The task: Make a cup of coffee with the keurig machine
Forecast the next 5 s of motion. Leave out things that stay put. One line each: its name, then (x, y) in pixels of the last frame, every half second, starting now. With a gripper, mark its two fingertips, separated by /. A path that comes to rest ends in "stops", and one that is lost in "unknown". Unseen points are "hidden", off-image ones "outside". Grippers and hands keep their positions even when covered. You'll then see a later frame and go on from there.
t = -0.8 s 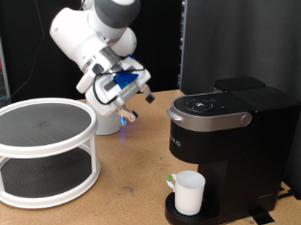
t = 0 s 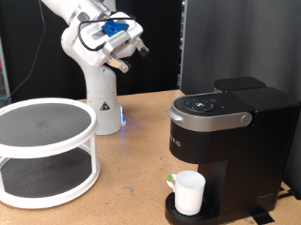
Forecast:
gripper: (135, 92)/(150, 77) (130, 70)/(146, 56) (148, 69)/(156, 64) (162, 70)/(163, 66) (184, 58)/(173, 58) (201, 60)/(181, 57) (207, 68)/(186, 62) (209, 66)/(183, 60) (213, 73)/(186, 65) (214, 85)/(191, 76) (202, 92)/(196, 90)

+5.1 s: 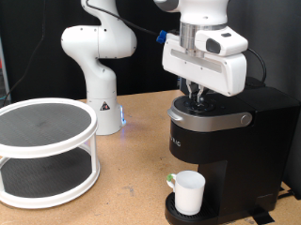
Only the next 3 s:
gripper: (201, 94)/(196, 92) (197, 101)/(197, 101) (199, 104)/(199, 104) (203, 104)/(203, 104) (201, 104)/(201, 104) stops

